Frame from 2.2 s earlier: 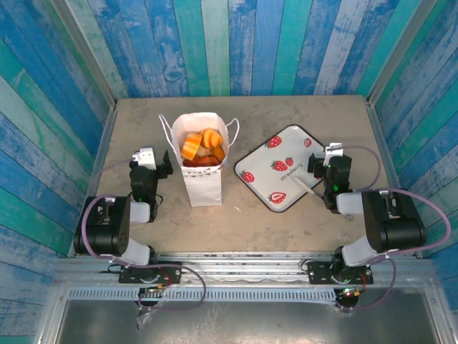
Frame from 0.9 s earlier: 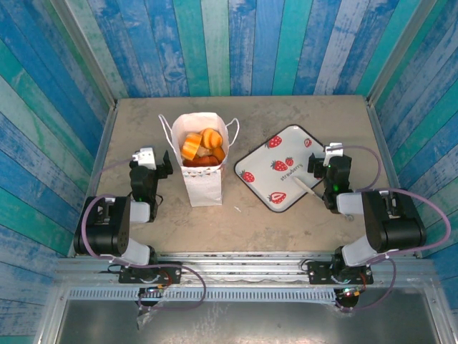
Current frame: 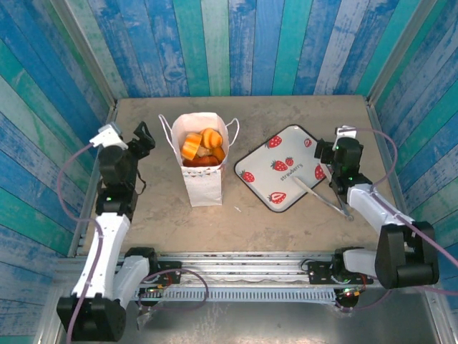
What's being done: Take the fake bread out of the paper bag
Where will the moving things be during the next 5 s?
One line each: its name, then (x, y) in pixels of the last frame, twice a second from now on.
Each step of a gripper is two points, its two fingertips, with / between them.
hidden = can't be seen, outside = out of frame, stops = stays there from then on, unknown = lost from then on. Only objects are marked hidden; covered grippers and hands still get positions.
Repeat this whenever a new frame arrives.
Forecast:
white paper bag: (201, 158) (201, 158) (201, 158) (201, 158) (201, 155) (199, 144) (197, 133) (196, 129) stops
strawberry-print tray: (286, 168) (286, 168) (286, 168) (286, 168) (286, 168) (286, 168) (286, 168) (286, 168) (286, 166) (288, 157) (291, 153)
pumpkin-shaped orange bread: (191, 146) (191, 146) (191, 146) (191, 146) (191, 144) (191, 133) (192, 121) (194, 119) (197, 122) stops
striped croissant: (211, 139) (211, 139) (211, 139) (211, 139) (211, 137) (210, 128) (209, 120) stops
reddish-brown bread: (201, 162) (201, 162) (201, 162) (201, 162) (200, 160) (197, 148) (193, 136) stops
pale round bun: (203, 151) (203, 151) (203, 151) (203, 151) (203, 149) (200, 139) (198, 128) hidden hidden hidden hidden
orange oval bread roll: (218, 155) (218, 155) (218, 155) (218, 155) (217, 153) (212, 145) (208, 136) stops
robot's left gripper: (122, 136)/(144, 124) (145, 146)/(166, 135) (168, 149)/(182, 143) (170, 142)/(179, 138) (170, 137)/(174, 136) (171, 123)/(171, 123) (174, 105)/(174, 105) (183, 94)/(183, 94) stops
robot's right gripper: (322, 140)/(350, 143) (321, 142)/(348, 147) (311, 145)/(340, 147) (301, 160)/(329, 160) (271, 186)/(296, 179) (269, 197)/(290, 189) (289, 208)/(303, 205) (296, 217)/(308, 215) (289, 211)/(299, 210) (282, 193)/(292, 192) (279, 189)/(295, 187)

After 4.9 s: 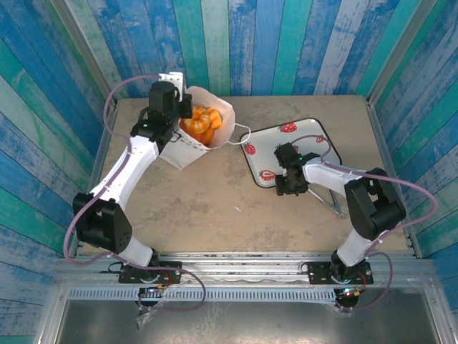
white-tipped metal tongs: (322, 188) (322, 188) (321, 188) (318, 188) (313, 188) (312, 188) (305, 187) (297, 186) (294, 186) (296, 186) (294, 176)
robot's right gripper: (279, 191)/(293, 189) (302, 188)/(327, 192) (321, 188)/(344, 200) (310, 189)/(329, 202) (301, 196)/(322, 204) (301, 193)/(320, 199) (297, 197)/(313, 199) (290, 197)/(302, 197) (285, 194)/(304, 196) (290, 194)/(300, 195) (292, 185)/(298, 185)

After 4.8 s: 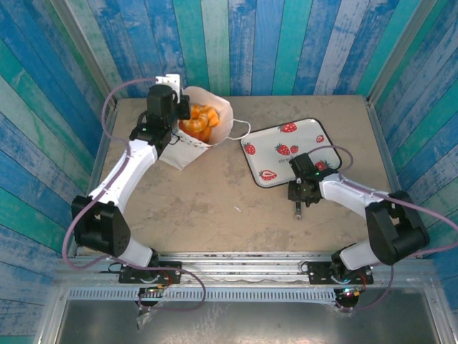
white-tipped metal tongs: (298, 186) (289, 161) (276, 160) (281, 160) (273, 146) (259, 142) (244, 141) (239, 139) stops
pumpkin-shaped orange bread: (195, 120) (194, 124) (198, 128) (200, 128) (202, 129) stops
striped croissant: (209, 117) (208, 120) (213, 124) (214, 125) (216, 127) stops
reddish-brown bread: (192, 133) (190, 136) (193, 138) (195, 140) stops
orange oval bread roll: (205, 135) (203, 138) (206, 141) (208, 143) (209, 144) stops
robot's left gripper: (181, 95)/(181, 95) (180, 97)/(180, 97) (185, 98)/(185, 98) (189, 99)/(189, 99) (193, 100)/(193, 100) (194, 100)/(194, 100) (195, 101)/(195, 101) stops
robot's right gripper: (294, 195)/(300, 195) (284, 171)/(289, 171) (272, 167)/(281, 167) (277, 166)/(282, 166) (277, 150)/(283, 150) (255, 152)/(261, 153) (243, 150)/(250, 152) (239, 149)/(248, 152) (235, 148)/(244, 151) stops

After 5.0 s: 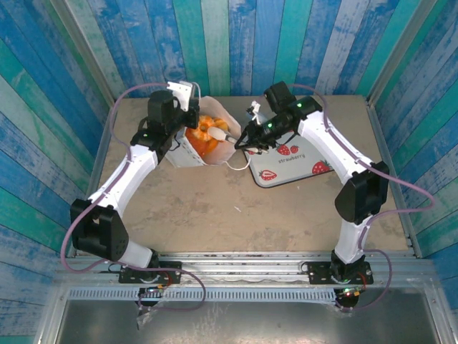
white-tipped metal tongs: (235, 140) (245, 139) (263, 140) (287, 141) (312, 142) (328, 143) (328, 141) (329, 138) (330, 136) (322, 133) (293, 128)
pumpkin-shaped orange bread: (204, 129) (211, 124) (227, 122) (257, 125) (287, 129) (308, 131) stops
robot's right gripper: (236, 148)/(241, 149) (244, 147)/(250, 148) (261, 146)/(267, 147) (303, 133)/(309, 135) (317, 145)/(322, 149) (324, 149)/(329, 153) (324, 145)/(329, 149) (321, 142)/(328, 148) (321, 140)/(328, 147) (326, 136)/(333, 142) (303, 130)/(311, 135)

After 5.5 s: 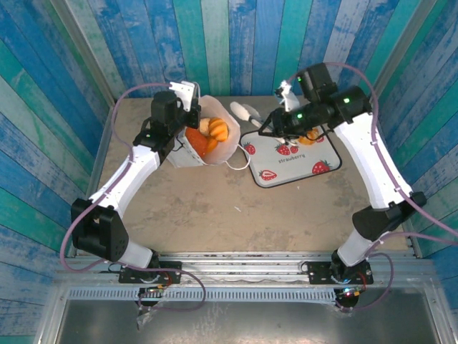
white-tipped metal tongs: (263, 124) (255, 129) (248, 133) (243, 137) (240, 138) (238, 138) (240, 137) (243, 136) (249, 136) (266, 141) (297, 152)
striped croissant: (218, 130) (219, 130) (219, 130) (220, 131) (220, 131) (220, 130) (220, 129) (220, 126) (222, 124) (238, 123) (274, 133)
robot's right gripper: (260, 133)/(269, 134) (246, 147)/(255, 146) (243, 147)/(253, 147) (242, 146)/(253, 146) (240, 147)/(251, 146) (239, 146)/(250, 145) (239, 145)/(247, 144) (240, 143)/(247, 143) (245, 146)/(251, 146) (265, 145)/(270, 147) (308, 150)/(312, 154)

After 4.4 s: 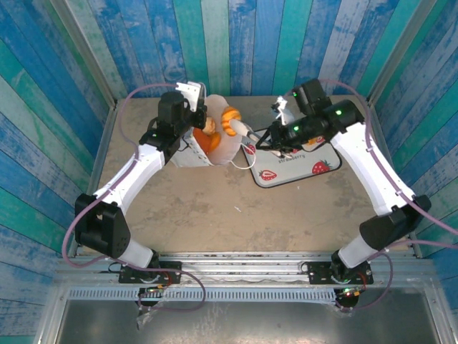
white-tipped metal tongs: (260, 138) (290, 149) (321, 160) (336, 166) (338, 165) (333, 163) (332, 163) (334, 165) (337, 165) (323, 155) (293, 140)
striped croissant: (230, 121) (267, 131) (303, 141) (321, 148) (324, 149) (320, 147) stops
robot's right gripper: (257, 147)/(263, 148) (301, 145)/(306, 149) (321, 163)/(324, 168) (332, 170)/(335, 175) (332, 168)/(335, 174) (327, 165)/(330, 171) (325, 165)/(328, 173) (329, 166)/(333, 175) (331, 166)/(336, 176) (322, 163)/(327, 169) (292, 146)/(297, 147)

